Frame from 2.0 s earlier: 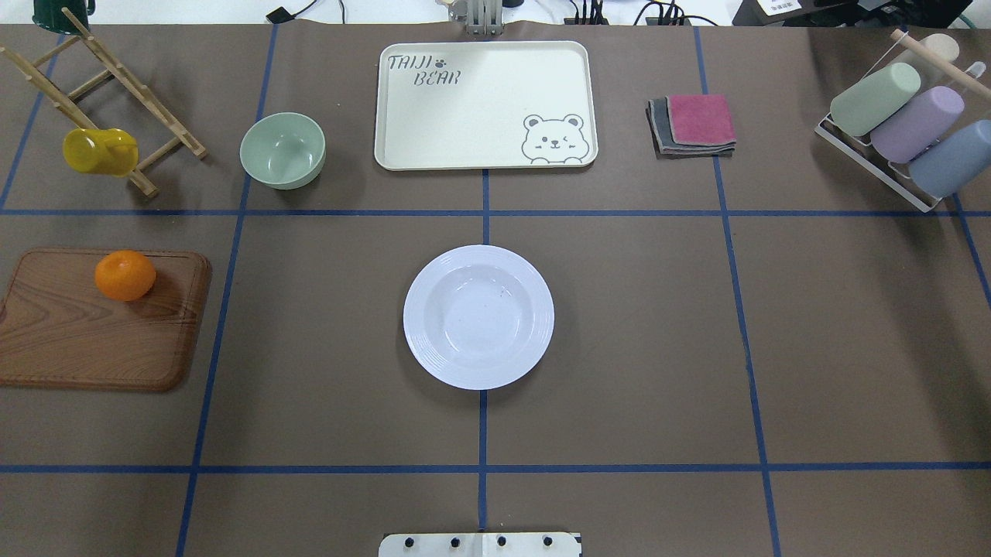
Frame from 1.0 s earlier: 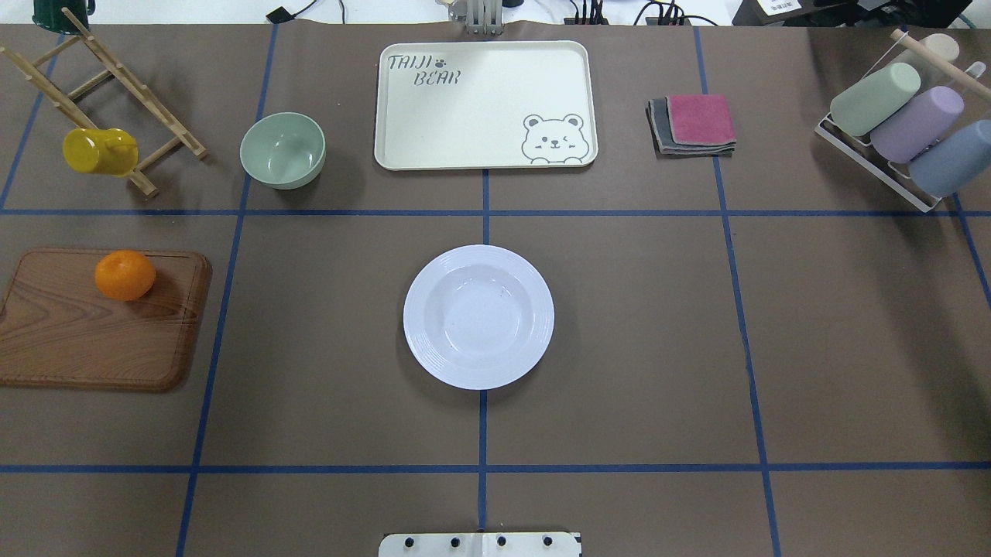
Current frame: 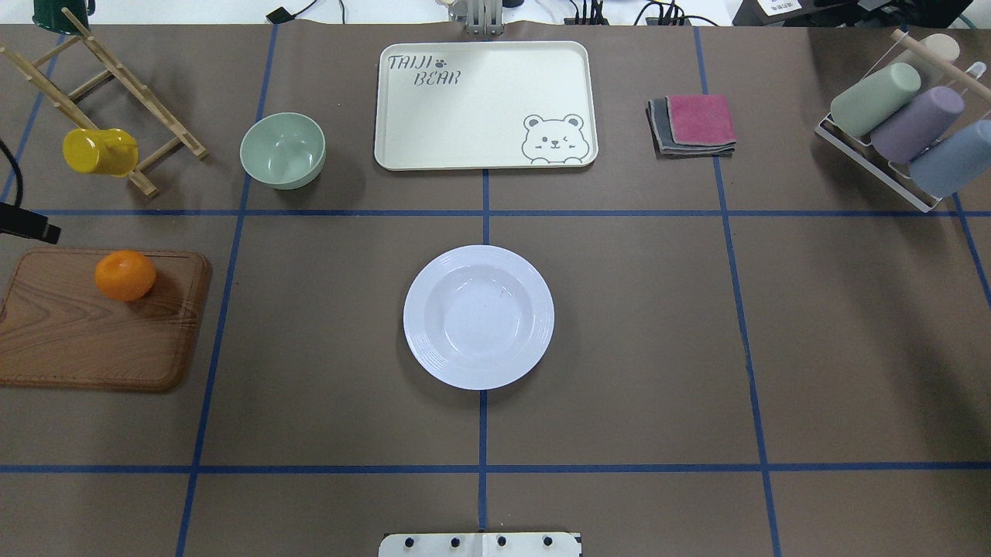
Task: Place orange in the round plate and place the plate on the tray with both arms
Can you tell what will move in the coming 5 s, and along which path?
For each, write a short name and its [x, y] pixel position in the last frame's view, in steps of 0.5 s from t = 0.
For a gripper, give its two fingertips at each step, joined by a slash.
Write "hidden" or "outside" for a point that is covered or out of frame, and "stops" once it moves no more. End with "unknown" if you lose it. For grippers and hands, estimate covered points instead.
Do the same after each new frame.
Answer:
orange: [125, 275] [125, 275] [125, 275] [130, 273] [163, 263] [317, 258] [423, 283] [483, 314] stops
robot's left gripper: outside/[46, 233] [78, 237]/[136, 247] [103, 253]/[158, 266] [109, 264]/[161, 277] [149, 248]/[195, 259] [299, 242]/[349, 244] [428, 273]/[478, 269] [463, 312]/[512, 310] [457, 310]/[516, 307] [372, 241]/[434, 245] [163, 163]/[229, 186]
robot's right gripper: outside outside outside outside outside outside outside [989, 188]/outside [985, 189]/outside [946, 179]/outside [849, 174]/[898, 192]

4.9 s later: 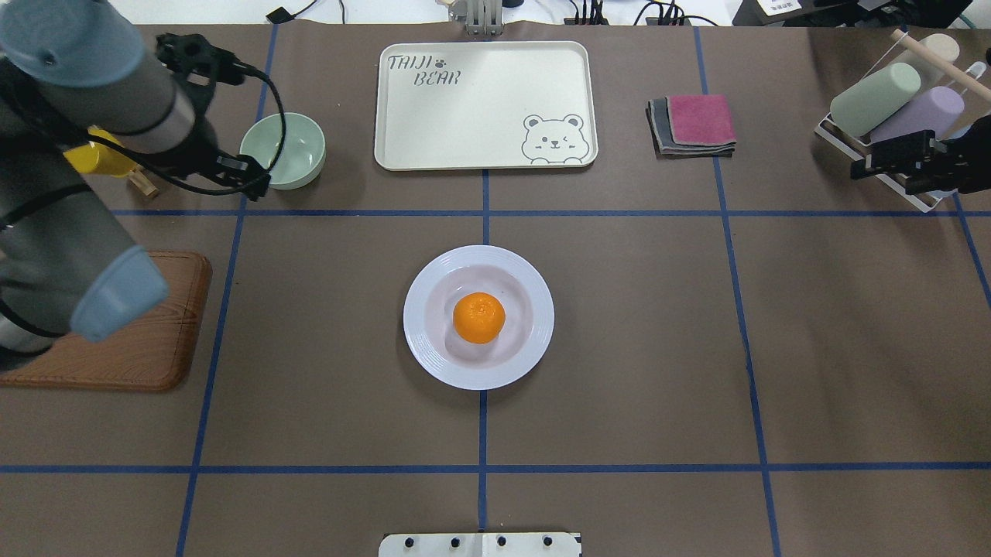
orange: [478, 317] [478, 317] [478, 317] [478, 317] [478, 317] [478, 317] [475, 306] [469, 288] [464, 271] [458, 256] [473, 214]
white round plate: [478, 316] [478, 316] [478, 316] [478, 316] [478, 316] [478, 316] [476, 311] [471, 304] [467, 297] [470, 280] [482, 235]
robot's left gripper: [198, 174]/[263, 194] outside/[23, 168] outside outside outside stops
robot's right gripper: [861, 175]/[913, 189] [784, 173]/[821, 208] [681, 216]/[709, 259] [608, 296]/[629, 333] [571, 317]/[587, 351] [545, 319]/[563, 351] [537, 324]/[556, 352] [519, 324]/[533, 345] [519, 321]/[522, 327] [522, 296]/[523, 299] [540, 228]/[541, 230]

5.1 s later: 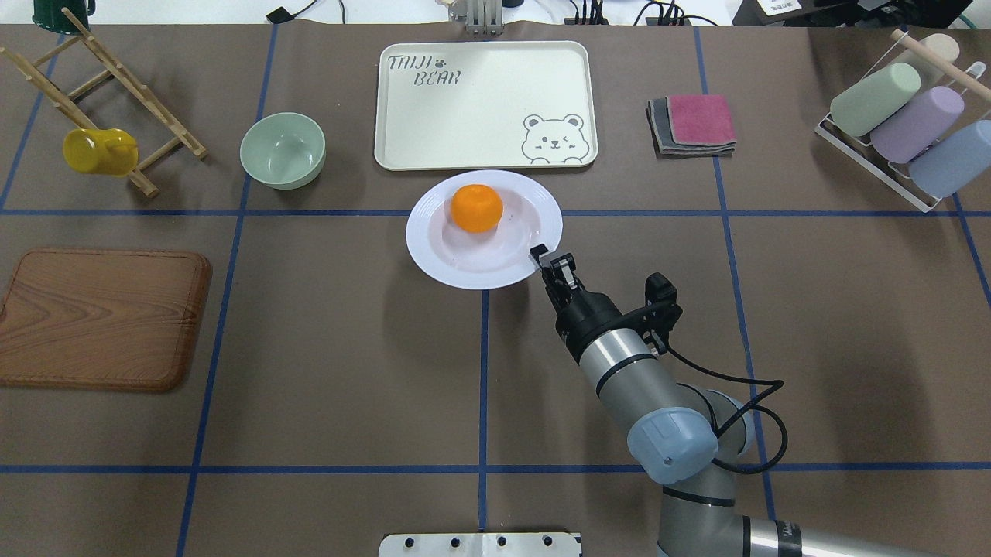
orange: [475, 207] [492, 104] [496, 82] [497, 74] [486, 81] [487, 84] stops
white round plate: [483, 229] [497, 125] [499, 99] [499, 90] [493, 101] stops
robot's right gripper: [541, 215]/[542, 217] [548, 135]/[548, 137] [535, 109]/[536, 111] [535, 109]/[535, 111] [517, 108]/[527, 142] [524, 108]/[559, 150] [613, 85]/[668, 109] [789, 84]/[852, 81] [989, 125]/outside outside outside

